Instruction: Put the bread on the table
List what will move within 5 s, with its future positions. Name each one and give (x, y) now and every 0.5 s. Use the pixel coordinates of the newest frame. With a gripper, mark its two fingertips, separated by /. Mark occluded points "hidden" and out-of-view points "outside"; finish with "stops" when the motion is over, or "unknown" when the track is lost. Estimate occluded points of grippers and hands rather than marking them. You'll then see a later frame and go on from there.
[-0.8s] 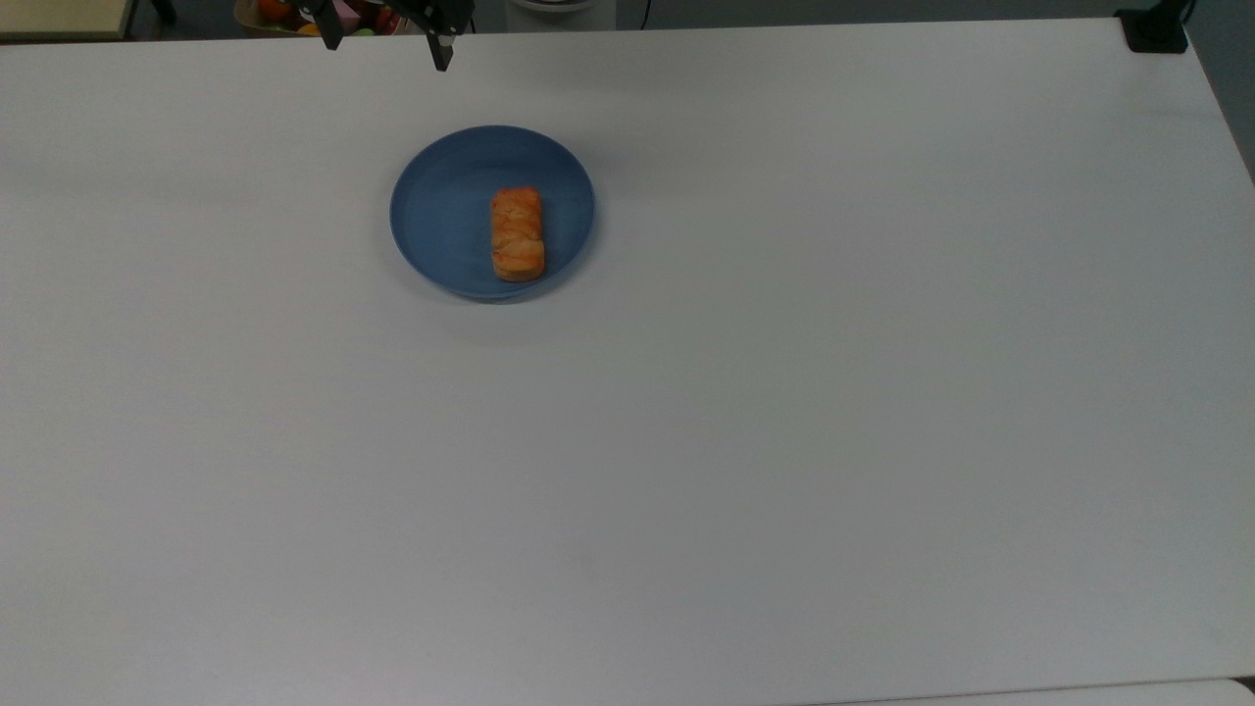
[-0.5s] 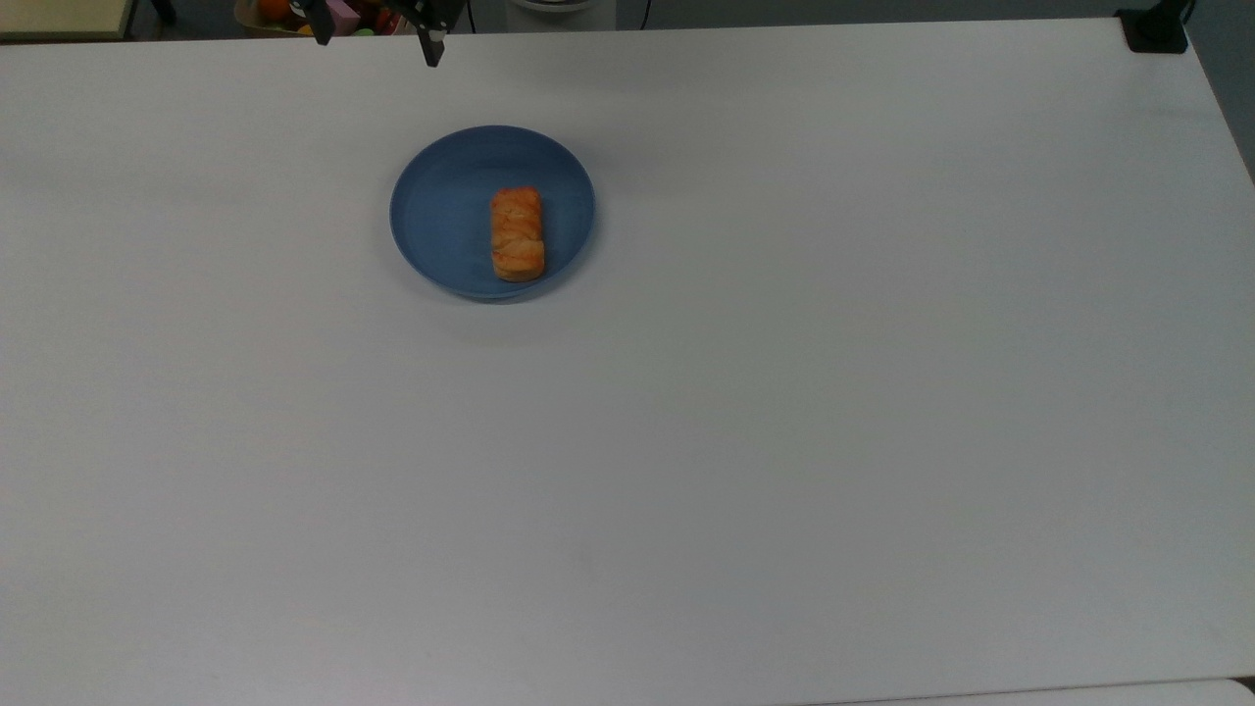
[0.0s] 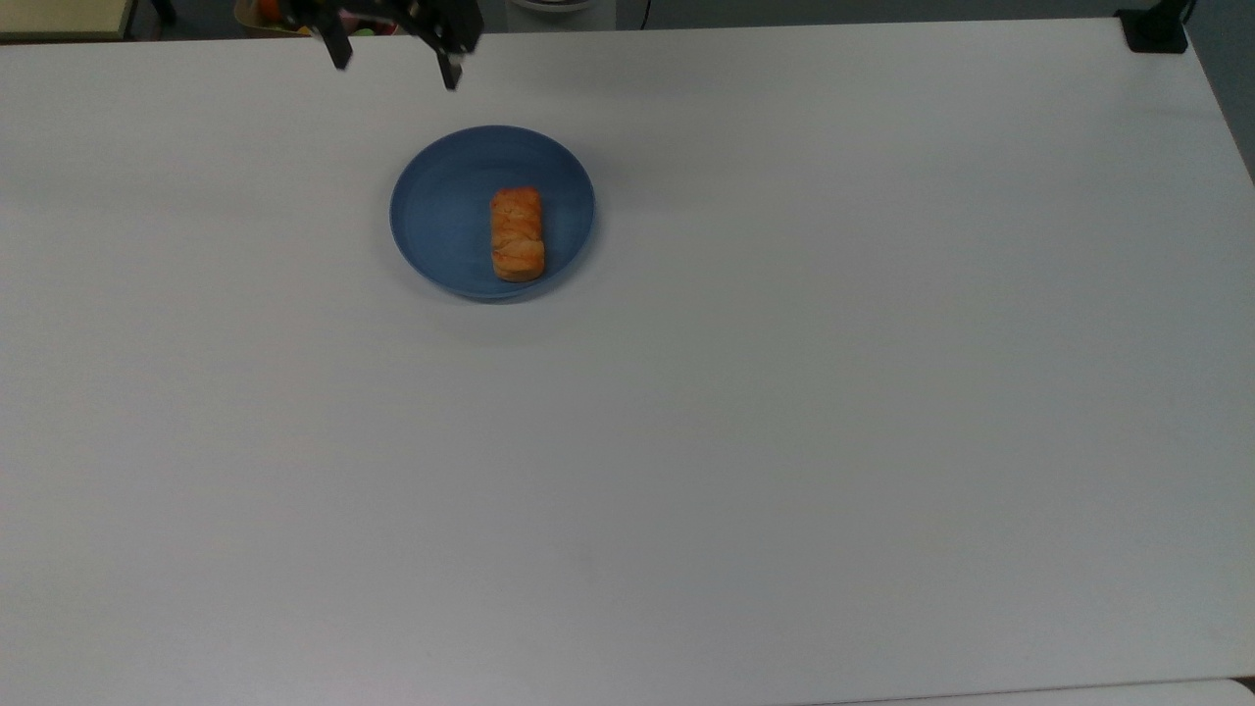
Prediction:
orange-brown bread roll: (518, 233) (518, 233) (518, 233) (511, 237) (501, 220) (506, 145) (631, 70) (817, 78) (896, 152) (911, 198) (906, 198)
black two-finger gripper: (341, 69)/(451, 88) (402, 166)/(499, 178) (469, 210)/(560, 210) (482, 221)/(536, 218) (483, 204)/(515, 201) (491, 122)/(518, 120) (614, 43)/(638, 43) (795, 57)/(819, 50) (876, 134)/(896, 125) (882, 183)/(919, 178) (856, 188)/(924, 184)

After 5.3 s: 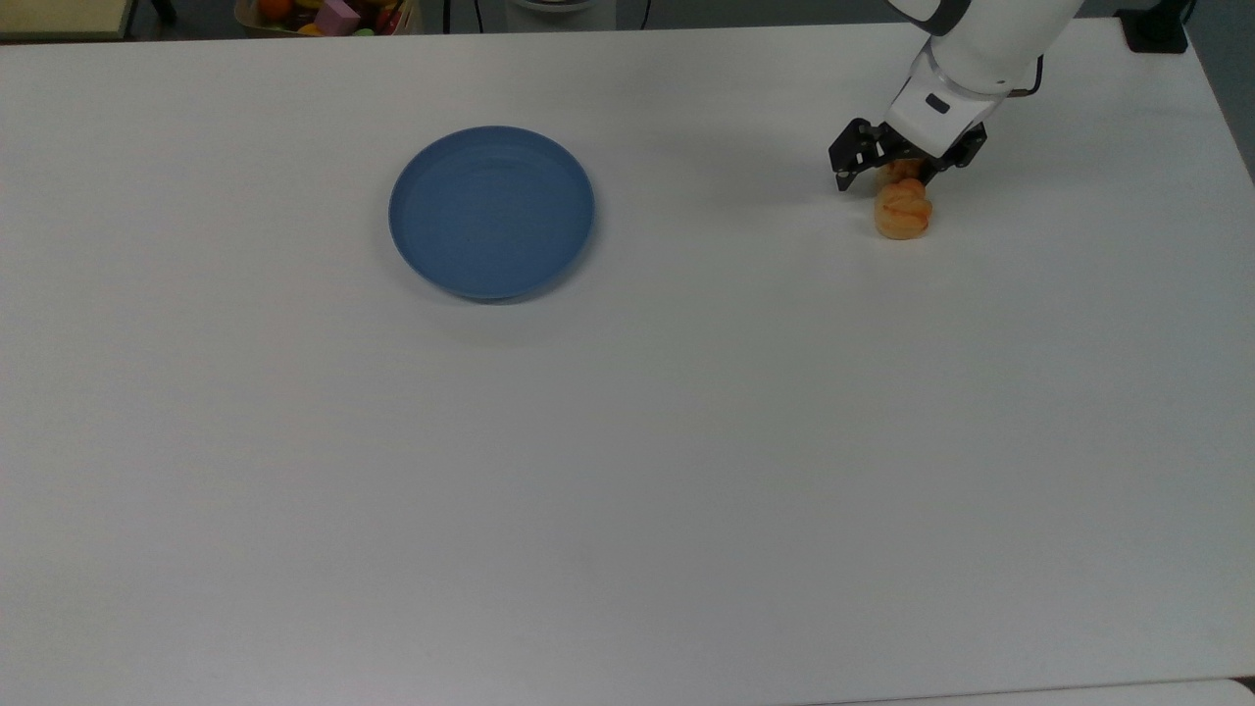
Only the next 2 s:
black two-finger gripper: (843, 190)/(924, 184) (812, 147)/(902, 151) (689, 73)/(795, 89) (496, 33)/(609, 55) (373, 33)/(486, 59)

